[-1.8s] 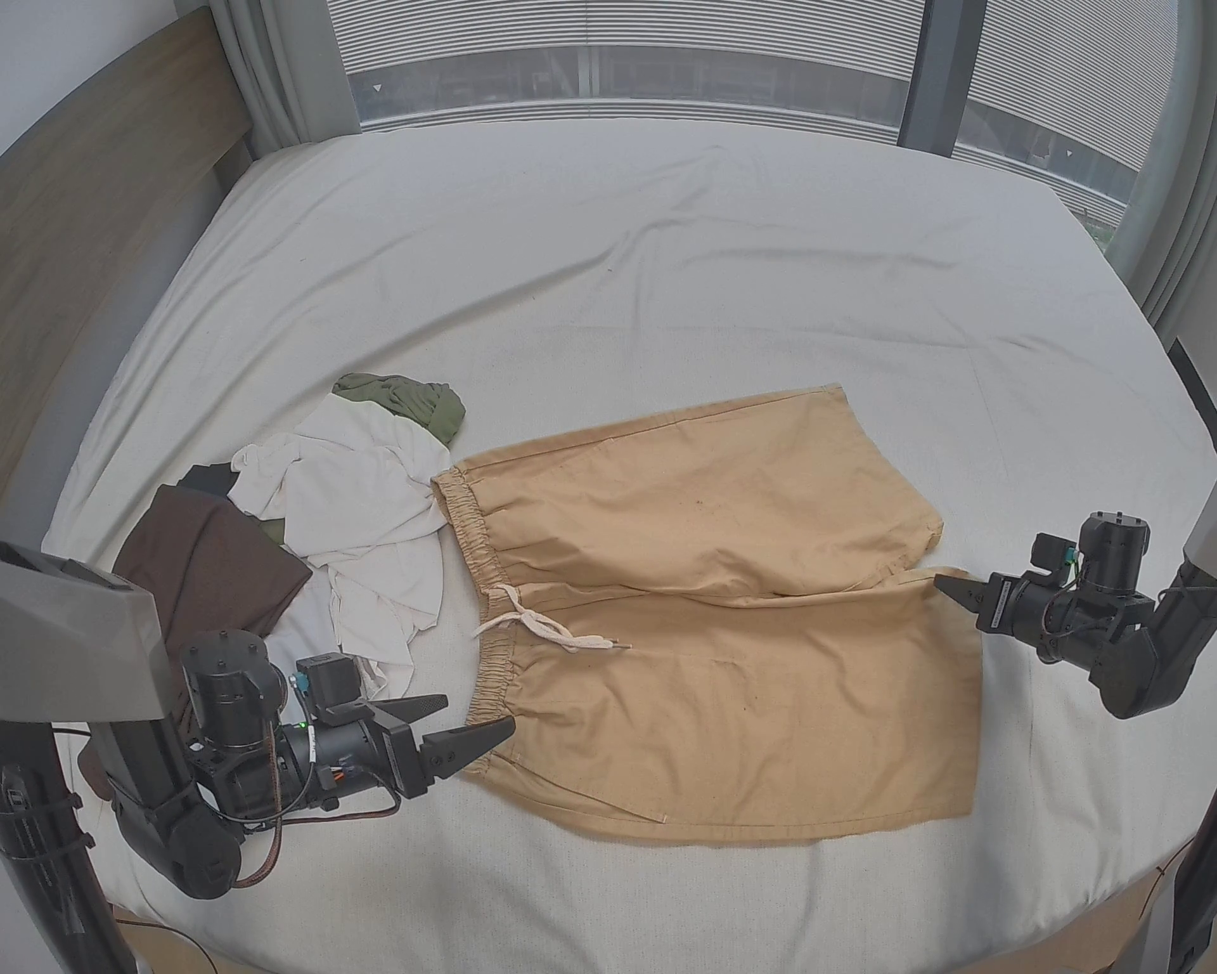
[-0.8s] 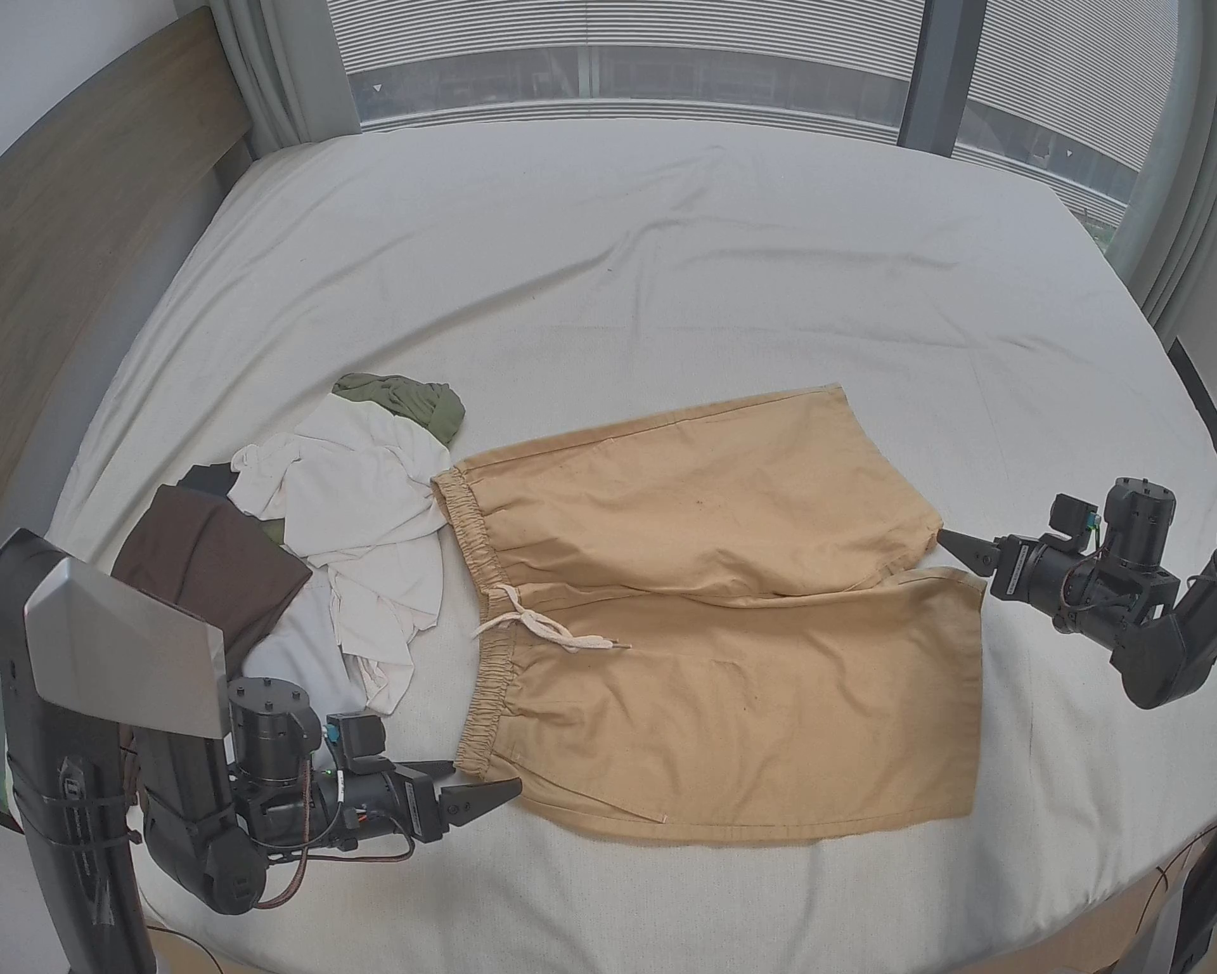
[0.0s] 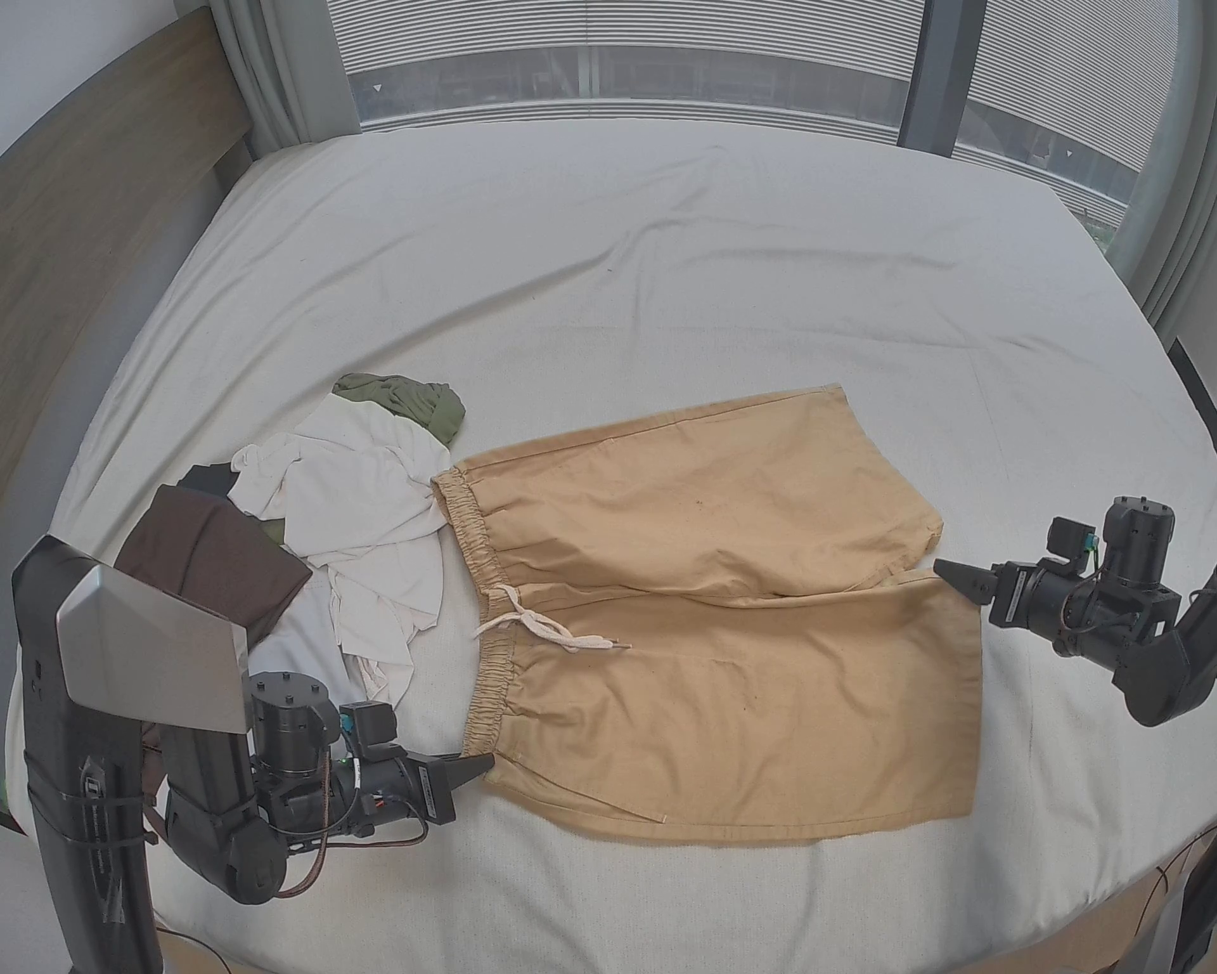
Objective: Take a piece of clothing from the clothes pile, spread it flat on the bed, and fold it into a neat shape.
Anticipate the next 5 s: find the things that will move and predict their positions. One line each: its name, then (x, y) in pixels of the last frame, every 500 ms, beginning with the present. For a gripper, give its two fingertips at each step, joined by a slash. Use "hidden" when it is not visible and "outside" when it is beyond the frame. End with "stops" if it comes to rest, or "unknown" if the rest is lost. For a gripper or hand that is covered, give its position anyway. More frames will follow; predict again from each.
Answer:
tan shorts: (717, 622) (717, 622) (717, 622) (717, 623) (717, 625) (717, 627) (714, 619) (711, 609) (712, 588) (716, 563) (719, 552)
robot's left gripper: (485, 757)/(490, 758) (489, 756)/(494, 758) (489, 755)/(494, 756) (489, 754)/(494, 755) (490, 752)/(495, 754) (482, 775)/(487, 776) (463, 814)/(468, 816) (481, 740)/(486, 741) (488, 654)/(493, 654) (487, 608)/(491, 607) (482, 566)/(486, 564)
robot's right gripper: (938, 570)/(995, 572) (936, 679)/(995, 673) (928, 786)/(989, 775) (923, 795)/(983, 785) (947, 794)/(951, 793) (948, 813)/(951, 813) (949, 816)/(952, 815) (939, 718)/(941, 718) (941, 637)/(944, 637) (953, 580)/(955, 581) (957, 542)/(959, 542)

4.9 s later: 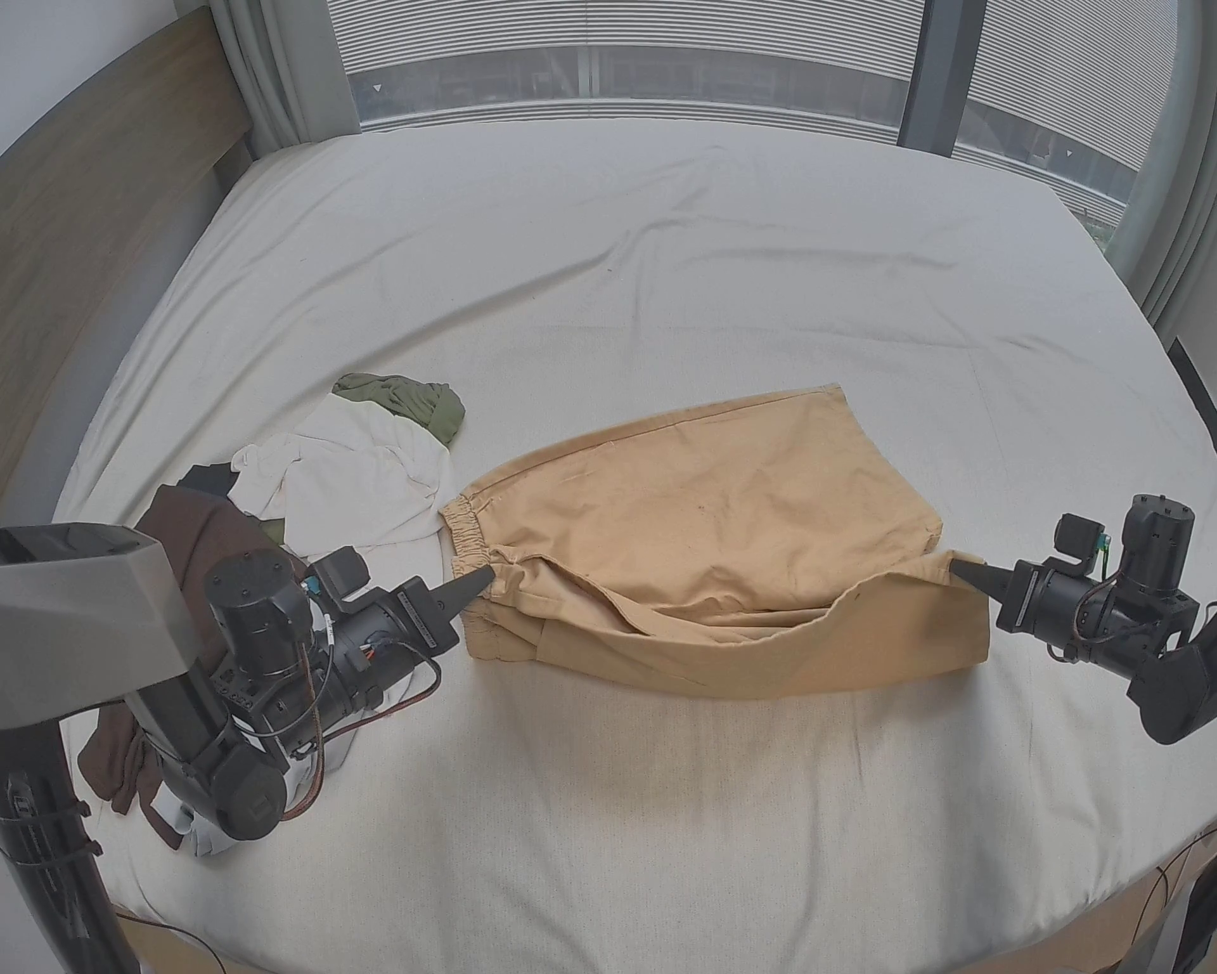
tan shorts: (719, 555) (722, 538) (736, 524) (729, 517) (715, 512) (703, 512) (692, 516) stops
robot's left gripper: (484, 572)/(489, 570) (481, 555)/(485, 552) (479, 530)/(483, 527) (472, 523)/(476, 520) (448, 515)/(452, 512) (443, 511)/(447, 507) (418, 515)/(452, 487) (397, 503)/(450, 456) (424, 516)/(481, 474) (433, 526)/(493, 488) (434, 528)/(494, 491)
robot's right gripper: (956, 556)/(958, 556) (954, 475)/(956, 476) (942, 411)/(945, 412) (916, 354)/(918, 354) (881, 349)/(883, 350) (863, 355)/(866, 356) (843, 333)/(883, 343) (845, 377)/(895, 399) (878, 497)/(927, 526) (882, 537)/(932, 567) (856, 547)/(905, 573)

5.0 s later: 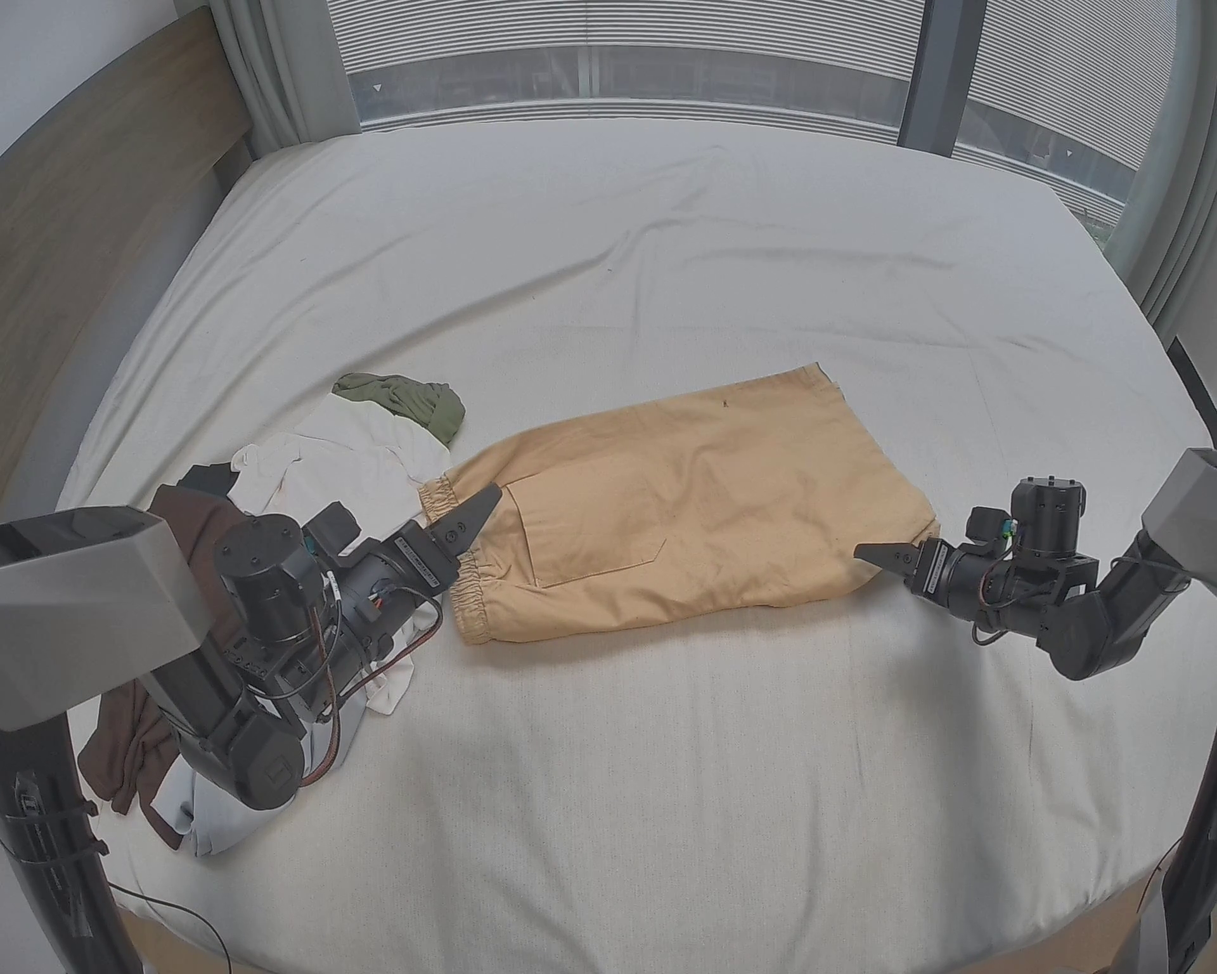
tan shorts: (688, 510) (688, 510) (688, 510) (691, 522) (717, 554) (755, 594) (764, 603) stops
robot's left gripper: (434, 528)/(494, 491) (433, 526)/(493, 487) (431, 523)/(491, 484) (429, 520)/(489, 481) (432, 522)/(492, 483) (434, 525)/(495, 487) (456, 569)/(518, 537) (466, 589)/(529, 559) (482, 635)/(547, 610) (494, 665)/(559, 643) (529, 672)/(588, 641)
robot's right gripper: (856, 547)/(905, 573) (820, 521)/(862, 553) (820, 526)/(842, 544) (828, 552)/(830, 554) (870, 608)/(873, 609) (919, 643)/(922, 644) (916, 653)/(925, 656) (844, 711)/(904, 715) (751, 734)/(803, 724) (791, 641)/(833, 636) (823, 595)/(860, 594)

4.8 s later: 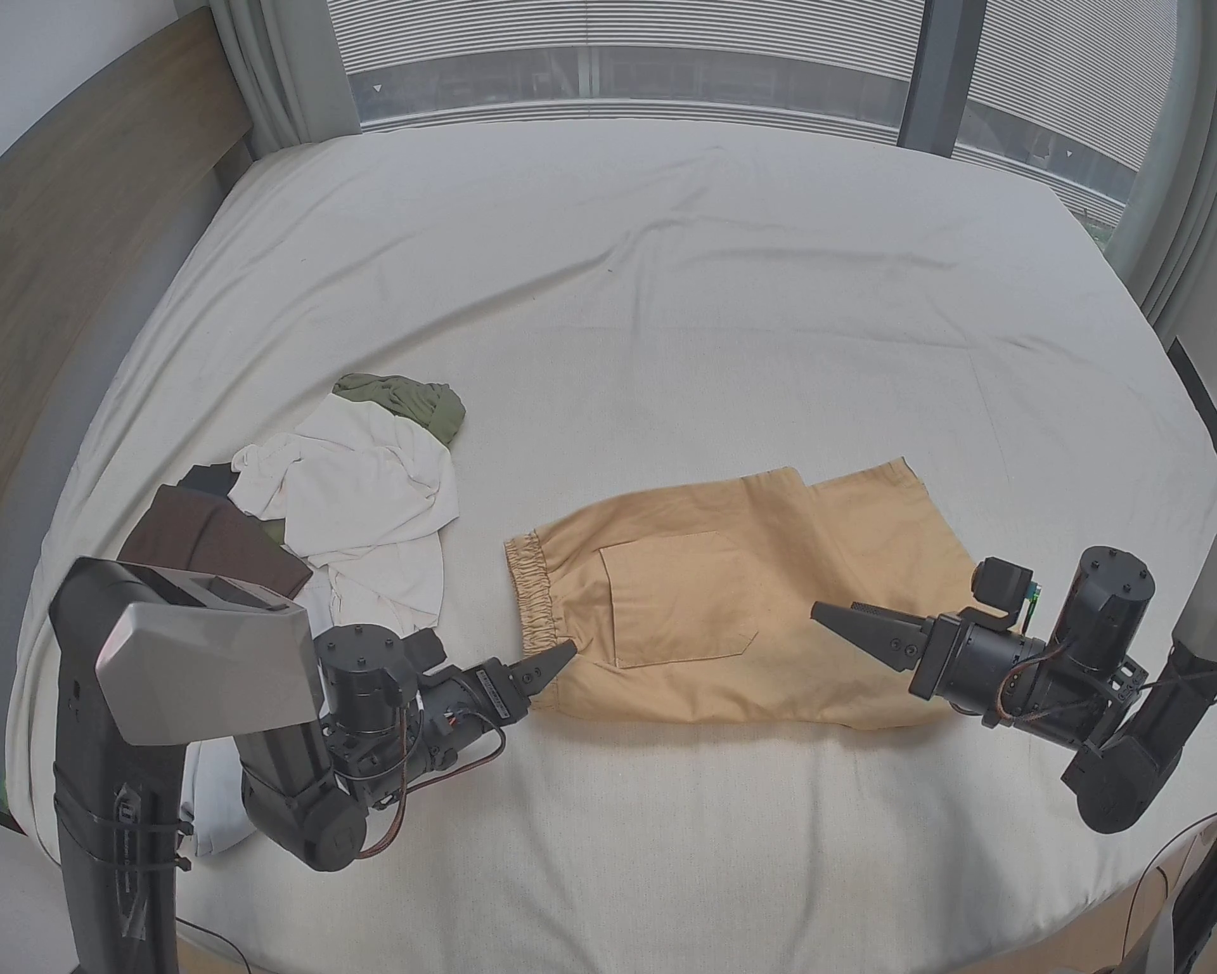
tan shorts: (764, 603) (764, 603) (764, 603) (764, 603) (739, 624) (725, 635) (715, 641) (705, 647) (735, 642) (765, 637) (791, 635)
robot's left gripper: (511, 671)/(573, 647) (550, 674)/(607, 639) (562, 657)/(607, 609) (565, 650)/(592, 621) (526, 686)/(533, 679) (460, 692)/(468, 686) (441, 688)/(449, 682) (527, 656)/(535, 651) (621, 617)/(630, 612) (722, 594)/(733, 590) (816, 576)/(828, 571)
robot's right gripper: (820, 601)/(857, 601) (825, 591)/(861, 590) (825, 590)/(861, 588) (824, 592)/(860, 590) (821, 602)/(858, 601) (811, 625)/(850, 623) (803, 635)/(843, 631) (818, 607)/(855, 606) (853, 552)/(886, 557) (891, 500)/(921, 514) (922, 472)/(951, 494)

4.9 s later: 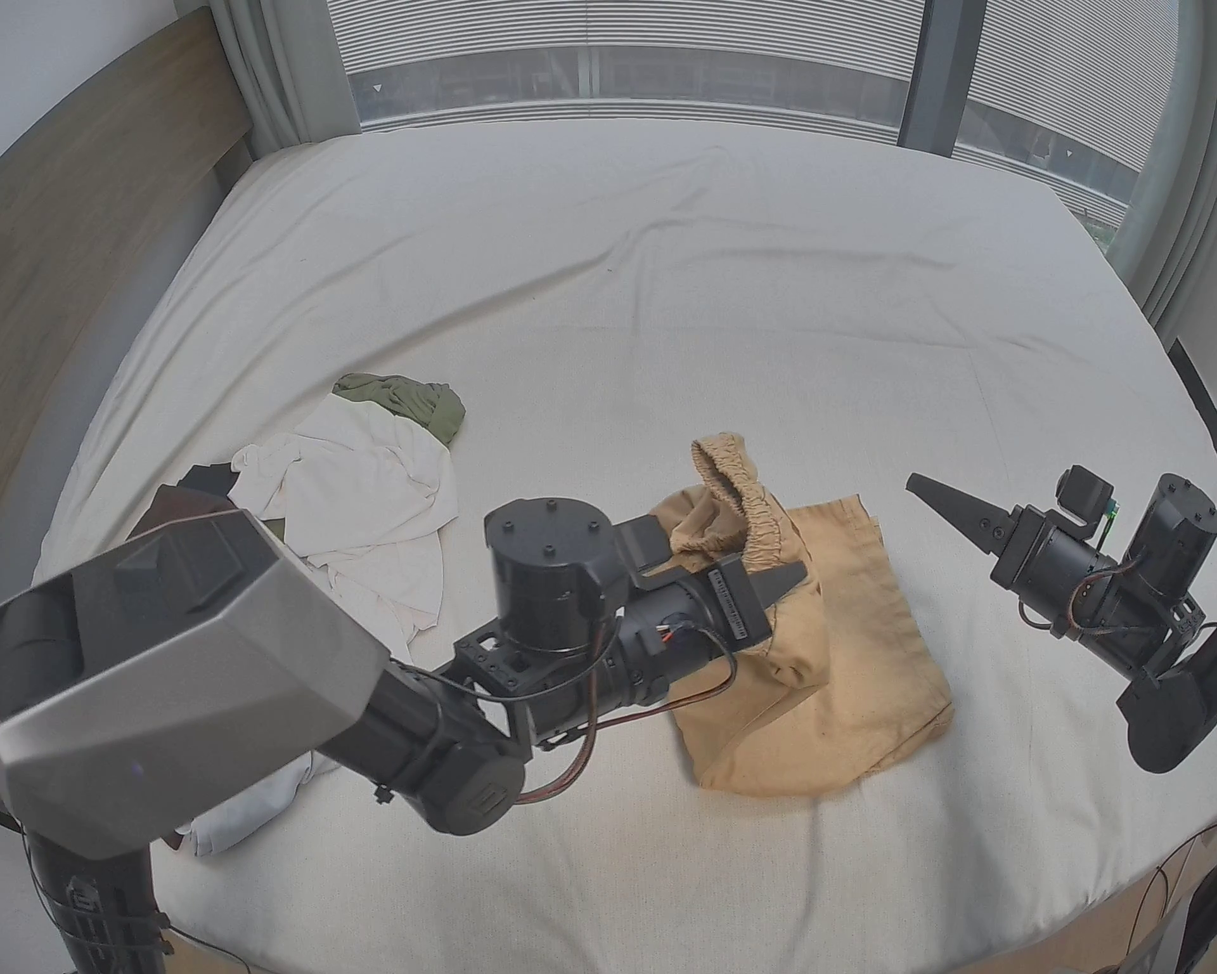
robot's left gripper: (798, 573)/(810, 567) (848, 596)/(861, 592) (782, 619)/(871, 592) (630, 574)/(723, 543) (414, 524)/(490, 500) (378, 589)/(463, 639) (394, 615)/(479, 677) (414, 641)/(497, 702) (423, 646)/(506, 708) stops
robot's right gripper: (918, 474)/(946, 495) (930, 463)/(958, 486) (926, 468)/(955, 490) (909, 491)/(939, 509) (891, 520)/(924, 534) (885, 593)/(930, 599) (902, 644)/(950, 648) (896, 676)/(945, 683) (868, 703)/(918, 709) (849, 687)/(900, 692) (854, 700)/(862, 701)

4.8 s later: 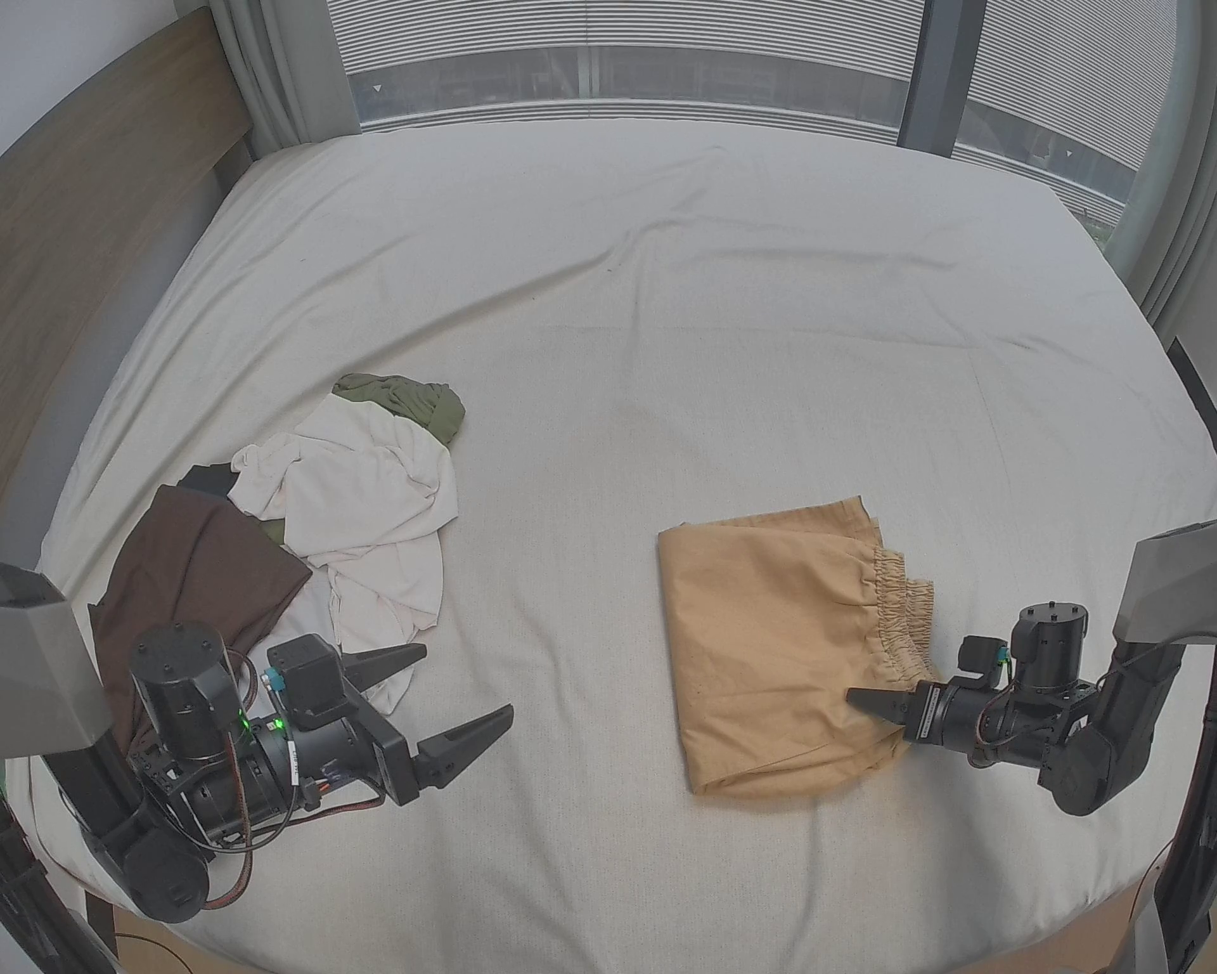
tan shorts: (795, 647) (779, 635) (760, 611) (736, 555) (715, 479) (690, 411) (659, 396) (645, 439) (674, 469) (683, 474) (685, 476)
robot's left gripper: (425, 649)/(507, 711) (421, 647)/(503, 703) (424, 650)/(505, 705) (436, 660)/(517, 716) (438, 662)/(520, 718) (441, 663)/(523, 720) (442, 664)/(523, 719) (442, 666)/(524, 720) (445, 669)/(527, 723) (447, 669)/(528, 722) (474, 687)/(557, 747)
robot's right gripper: (852, 696)/(884, 699) (835, 661)/(843, 664) (797, 578)/(804, 581) (779, 486)/(786, 490) (762, 389)/(770, 397) (730, 319)/(738, 328) (692, 283)/(699, 291) (690, 430)/(697, 435) (735, 481)/(741, 485) (722, 520)/(769, 537) (784, 553)/(832, 561)

